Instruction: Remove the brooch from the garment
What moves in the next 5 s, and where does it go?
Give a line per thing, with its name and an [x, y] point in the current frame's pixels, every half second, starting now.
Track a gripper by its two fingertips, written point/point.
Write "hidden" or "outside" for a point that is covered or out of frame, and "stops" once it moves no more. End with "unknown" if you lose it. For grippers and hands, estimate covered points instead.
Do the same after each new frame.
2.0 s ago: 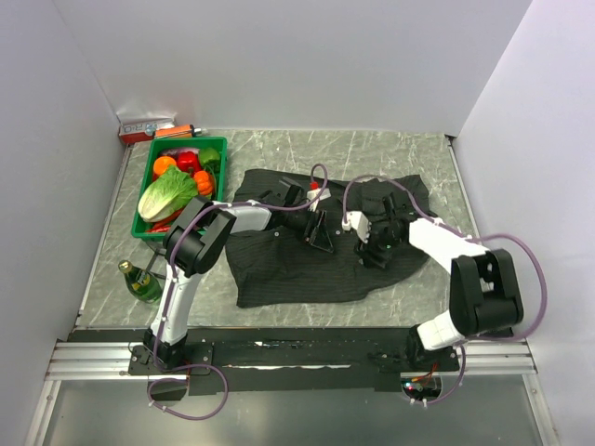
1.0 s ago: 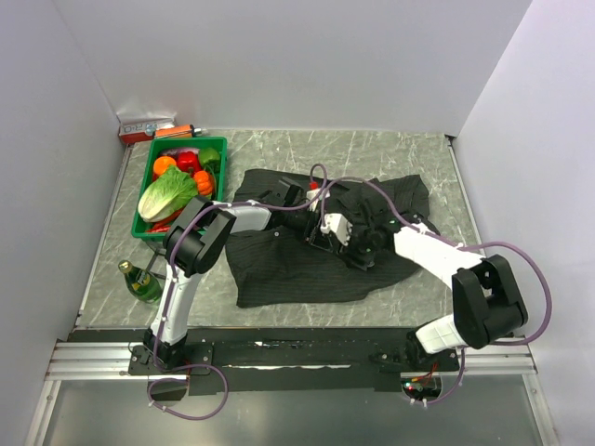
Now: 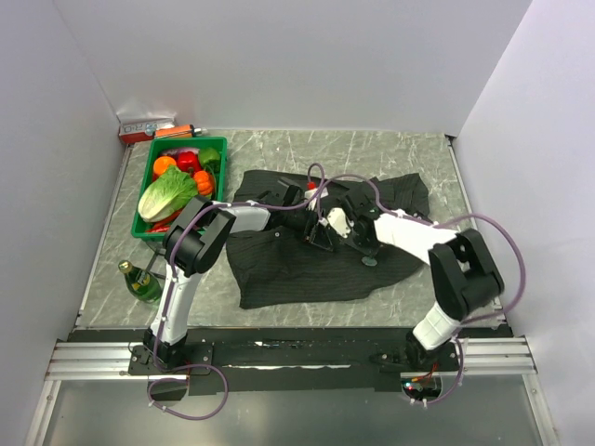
robot's left gripper: [325, 247]/[332, 248] [322, 245]/[330, 249] [371, 248]/[378, 260] [363, 255]/[368, 266] [367, 256]/[371, 268] [365, 256]/[370, 265] [361, 247]/[367, 255] [360, 246]/[368, 255] [362, 248]/[372, 259] [357, 241]/[366, 250] [356, 242]/[365, 248]
robot's right gripper: [369, 255]/[373, 249] [370, 265]/[377, 256] [404, 227]/[419, 223] [408, 228]/[423, 225] [407, 229]/[423, 227] [408, 228]/[423, 226] [406, 230]/[421, 228] [402, 236]/[417, 234] [401, 239]/[416, 237] [401, 240]/[415, 238] [400, 244]/[415, 242]

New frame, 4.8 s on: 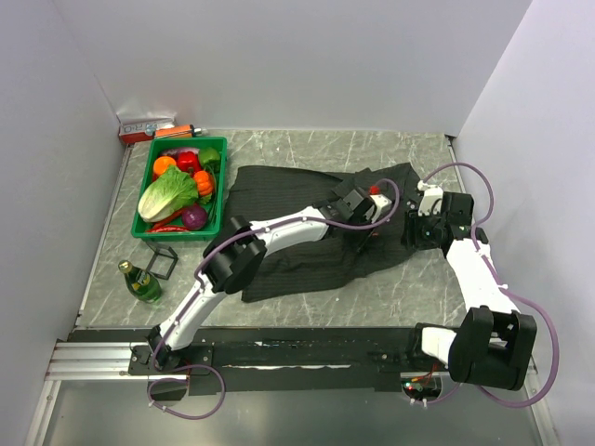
small round silvery brooch: hidden [365, 242] [362, 241] [358, 242] [357, 242] hidden hidden hidden hidden [351, 242] [346, 239]
robot's left gripper: [357, 240]/[364, 246] [351, 244]/[360, 249] [346, 238]/[355, 242] [344, 240]/[352, 242] [341, 236]/[349, 238] [341, 236]/[349, 237] [341, 238]/[349, 239] [342, 238]/[350, 240] [342, 240]/[350, 241] [341, 238]/[350, 238] [340, 235]/[347, 234]
robot's right gripper: [401, 241]/[415, 239] [399, 246]/[413, 245] [382, 243]/[393, 238] [364, 242]/[367, 235] [360, 246]/[361, 237] [362, 250]/[362, 242] [363, 243]/[363, 236] [364, 239]/[364, 232] [364, 234]/[364, 230] [355, 235]/[355, 233] [351, 236]/[351, 234]

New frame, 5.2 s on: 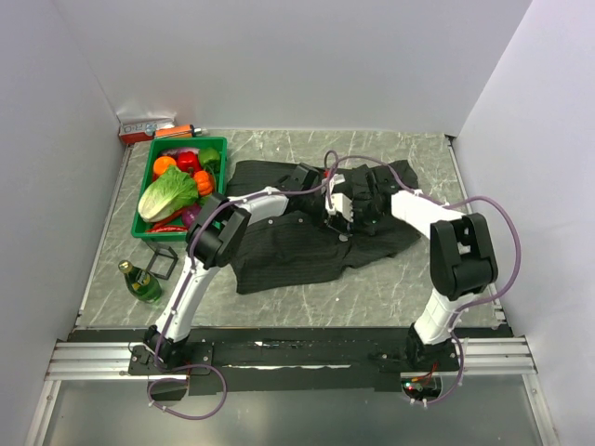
small round silvery brooch: [343, 238] [344, 239] [347, 236] [347, 234] [347, 232] [348, 223] [349, 221] [351, 223] [357, 227] [357, 236] [356, 238]
robot's left gripper: [343, 235]/[349, 234] [342, 236]/[347, 236] [340, 241]/[343, 241] [342, 237]/[346, 237] [344, 238]/[344, 238] [348, 228]/[348, 228] [348, 225]/[348, 225] [354, 228]/[354, 228] [354, 231]/[354, 231] [354, 241]/[354, 241] [354, 246]/[354, 246]
robot's right gripper: [349, 233]/[349, 232] [350, 234]/[350, 234] [350, 235]/[350, 235] [349, 231]/[349, 231] [349, 230]/[349, 230] [352, 237]/[357, 229] [355, 239]/[360, 233] [355, 237]/[355, 237] [351, 245]/[357, 239] [361, 222]/[365, 211] [355, 238]/[355, 225]

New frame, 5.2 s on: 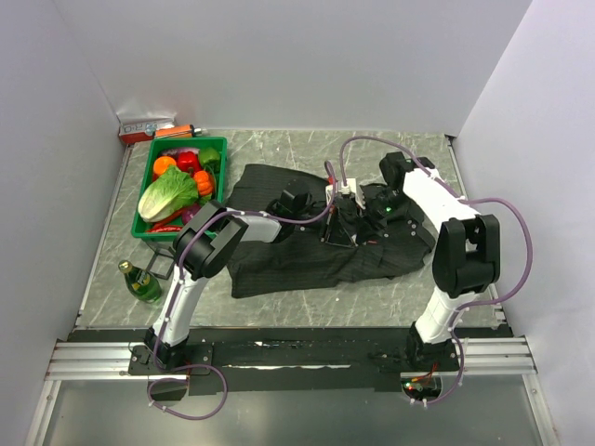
small round silvery brooch: [355, 239] [355, 242] [355, 244] [355, 240] [353, 235] [352, 231] [353, 228] [339, 204] [325, 176] [308, 157] [307, 162]
robot's left gripper: [355, 245]/[355, 245] [355, 245]/[355, 245] [355, 248]/[355, 248] [352, 247]/[352, 247] [349, 237]/[349, 237] [348, 236]/[348, 236] [349, 236]/[349, 236] [329, 203]/[329, 203] [324, 180]/[324, 180] [298, 154]/[298, 154] [304, 170]/[304, 170]
robot's right gripper: [356, 244]/[355, 233] [355, 242]/[355, 240] [356, 249]/[357, 237] [357, 231]/[363, 212] [358, 260]/[361, 249] [354, 249]/[354, 249] [352, 237]/[352, 237] [364, 216]/[377, 200] [356, 167]/[368, 148] [350, 169]/[362, 145] [319, 194]/[330, 162]

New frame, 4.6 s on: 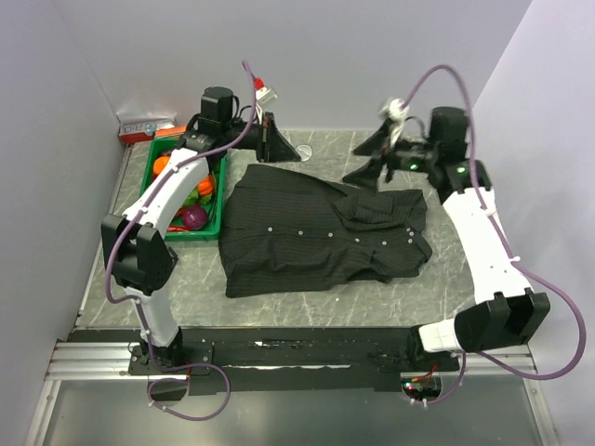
small round silvery brooch: [303, 152] [308, 166] [313, 174] [315, 175] [316, 176] [316, 176] [316, 175] [315, 174] [316, 176] hidden hidden
robot's left gripper: [300, 157]/[300, 157] [305, 171]/[305, 171] [309, 177]/[309, 177] [311, 179]/[311, 179] [312, 180]/[312, 180] [313, 181]/[313, 181] [313, 180]/[313, 180] [311, 179]/[311, 179] [310, 179]/[310, 179] [250, 159]/[250, 159] [132, 178]/[132, 178]
robot's right gripper: [341, 179]/[352, 153] [319, 191]/[331, 161] [315, 179]/[320, 159] [314, 179]/[318, 163] [314, 183]/[317, 167] [314, 183]/[317, 169] [314, 180]/[317, 171] [314, 177]/[317, 170] [333, 167]/[338, 156] [339, 191]/[347, 172] [333, 197]/[347, 179]

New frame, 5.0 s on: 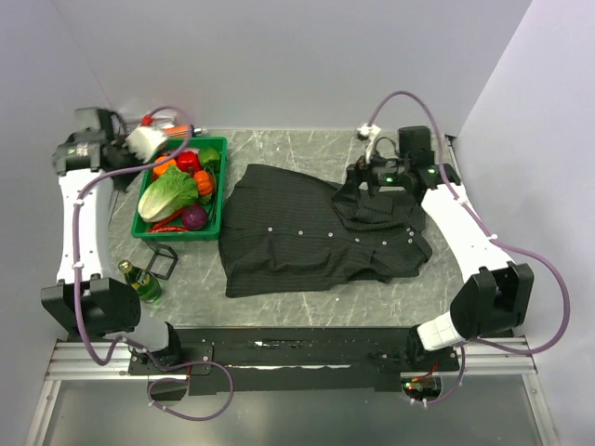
small black-framed display case: [162, 259] [162, 259] [162, 259] [162, 259] [162, 259] [162, 260] [162, 260] [172, 260] [189, 259] [193, 260] [196, 261]
robot's left gripper: [124, 183]/[124, 183] [92, 198]/[92, 198] [122, 160]/[122, 160] [119, 145]/[119, 145] [116, 151]/[116, 151] [112, 151]/[112, 151] [112, 152]/[112, 152] [113, 153]/[113, 153] [117, 158]/[117, 158] [118, 162]/[118, 162] [143, 217]/[143, 217]
robot's right gripper: [331, 199]/[345, 180] [323, 214]/[337, 198] [277, 213]/[282, 195] [196, 230]/[201, 210] [155, 248]/[157, 227] [167, 259]/[168, 243] [166, 253]/[167, 250] [179, 250]/[179, 247] [195, 249]/[196, 246] [204, 253]/[204, 248] [225, 250]/[229, 221]

